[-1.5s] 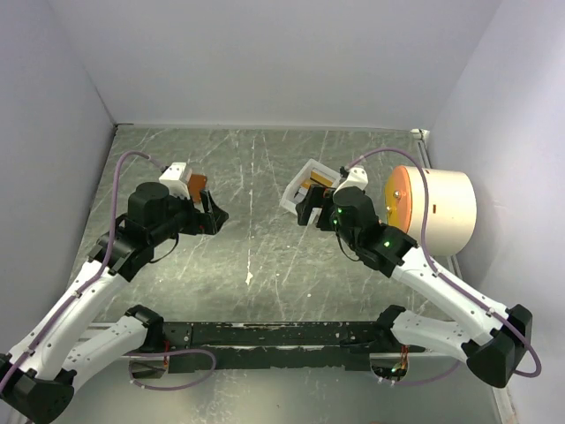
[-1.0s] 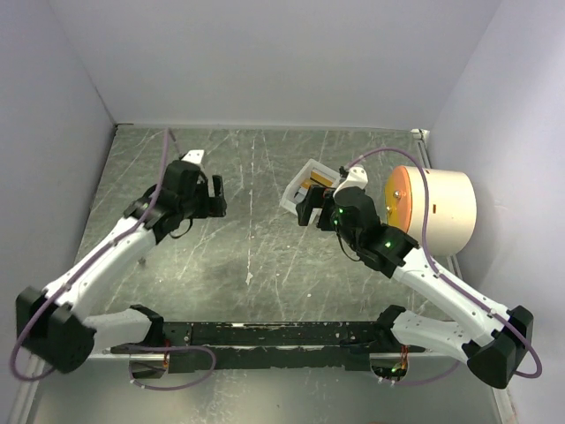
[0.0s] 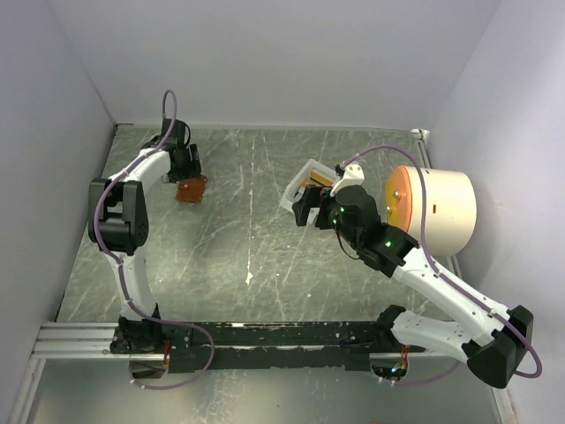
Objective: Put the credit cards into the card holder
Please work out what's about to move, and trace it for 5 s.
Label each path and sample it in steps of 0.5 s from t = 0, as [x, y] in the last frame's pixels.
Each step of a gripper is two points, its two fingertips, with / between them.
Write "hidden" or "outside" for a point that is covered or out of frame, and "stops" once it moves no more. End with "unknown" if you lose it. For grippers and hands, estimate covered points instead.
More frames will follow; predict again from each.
brown leather card holder: [192, 189] [206, 198] [221, 207] [242, 237] [248, 249] [248, 249] [249, 251] [252, 254] stops
robot's left gripper: [178, 182]/[198, 178] [187, 184]/[205, 181] [209, 202]/[223, 201] [231, 233]/[244, 234] [235, 229]/[249, 230] [245, 241]/[257, 243] [248, 243]/[254, 244] [257, 248]/[257, 248] [261, 248]/[261, 248] [256, 250]/[264, 251] [255, 260]/[265, 263]
robot's right gripper: [294, 204]/[326, 204] [297, 203]/[329, 202] [300, 211]/[331, 212] [296, 223]/[326, 224] [294, 227]/[322, 230] [285, 236]/[309, 239] [285, 239]/[308, 242] [284, 243]/[306, 246] [282, 251]/[301, 253] [281, 255]/[299, 258] [281, 256]/[299, 258]

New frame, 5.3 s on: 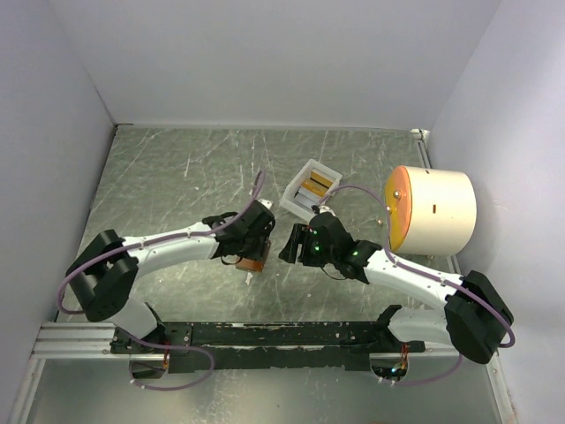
brown leather card holder: [252, 256] [252, 256] [252, 255] [252, 254] [252, 254] [261, 254] [273, 254] [272, 253] [269, 253] stops
robot's left gripper: [252, 252]/[263, 255] [243, 252]/[255, 256] [242, 249]/[254, 253] [241, 245]/[253, 249] [248, 247]/[248, 248] [255, 250]/[255, 250] [266, 242]/[266, 242] [264, 245]/[264, 245] [246, 256]/[246, 256] [239, 262]/[239, 262] [236, 260]/[243, 259]
robot's right gripper: [281, 255]/[298, 257] [281, 255]/[298, 257] [281, 255]/[297, 257] [280, 254]/[297, 257] [280, 254]/[296, 257] [274, 258]/[289, 261] [274, 255]/[289, 257] stops

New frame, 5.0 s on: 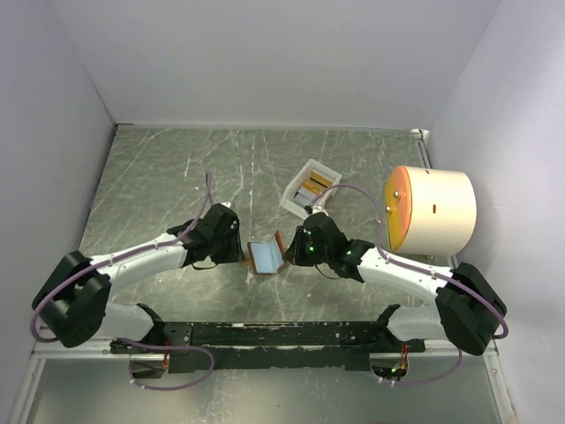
brown leather card holder: [267, 255] [270, 258] [272, 260] [270, 261] [268, 263] [266, 263] [259, 262] [254, 260] stops
robot's left gripper: [236, 259]/[244, 257] [240, 256]/[256, 253] [244, 257]/[261, 254] [246, 260]/[255, 258] [251, 258]/[251, 258] [251, 255]/[252, 255] [246, 252]/[246, 252] [241, 249]/[241, 249] stops
robot's right gripper: [284, 257]/[285, 257] [289, 263]/[290, 263] [289, 262]/[290, 262] [290, 263]/[291, 263] [293, 267]/[299, 268] [292, 233]/[302, 232] [300, 187]/[312, 183] [307, 185]/[317, 178] [311, 178]/[321, 169] [315, 181]/[325, 170] [319, 177]/[322, 173]

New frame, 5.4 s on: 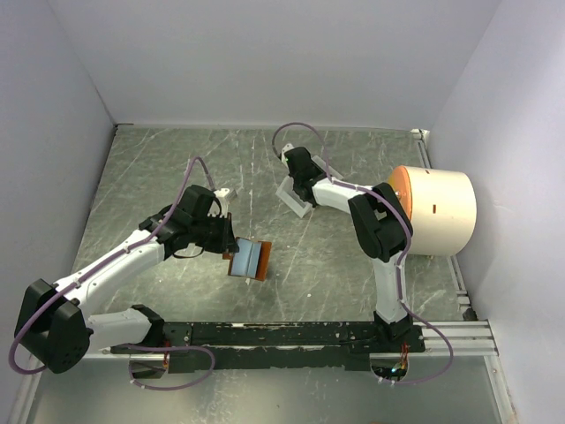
robot's right gripper: [319, 176]/[323, 172] [321, 170]/[322, 169] [317, 174]/[322, 169] [319, 171]/[323, 167] [312, 172]/[318, 167] [303, 182]/[310, 176] [302, 188]/[309, 182] [308, 185]/[308, 185] [310, 181]/[311, 181] [314, 176]/[315, 175] [309, 174]/[310, 173]

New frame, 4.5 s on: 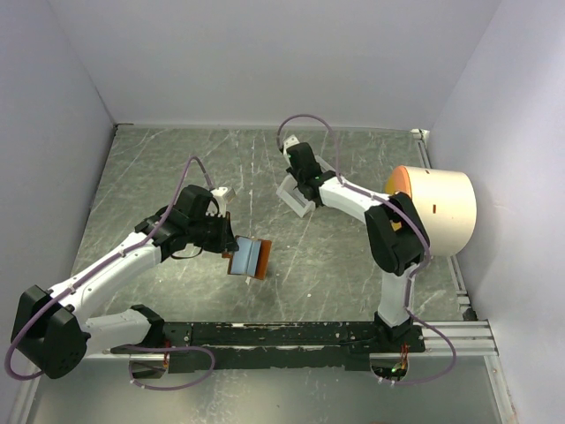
robot's right gripper: [314, 176]/[314, 175] [310, 173]/[311, 172] [300, 180]/[308, 175] [306, 189]/[315, 183] [305, 183]/[307, 181] [308, 176]/[309, 176] [311, 175]/[312, 174] [308, 177]/[309, 177] stops

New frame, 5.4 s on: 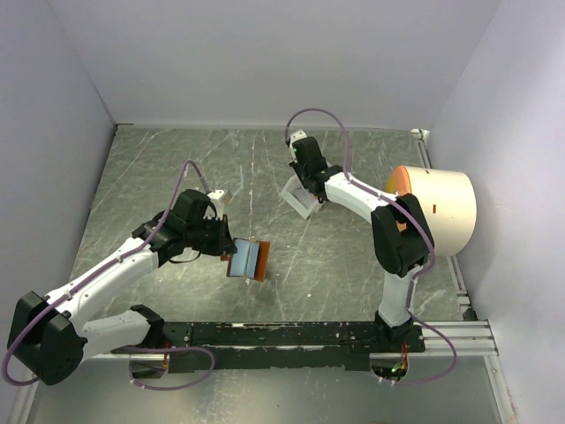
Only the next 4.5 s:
brown leather card holder: [248, 259] [249, 259] [254, 260] [259, 262] [260, 263] stops
gold credit card with black stripe: hidden [305, 195] [304, 196] [304, 196] [306, 195] [307, 188] [284, 216] [261, 257] [268, 262] [274, 261]
robot's left gripper: [236, 250]/[236, 250] [236, 250]/[236, 250] [239, 251]/[239, 251] [247, 256]/[247, 256] [247, 258]/[247, 258] [246, 261]/[246, 261] [247, 258]/[247, 258] [246, 260]/[246, 260] [245, 263]/[245, 263] [243, 264]/[243, 264]
robot's right gripper: [311, 176]/[312, 175] [310, 173]/[311, 173] [307, 173]/[308, 172] [310, 175]/[311, 175] [316, 167]/[317, 166] [316, 169]/[317, 168] [282, 195]/[283, 195] [261, 249]/[262, 249] [271, 252]/[272, 252] [277, 250]/[278, 250]

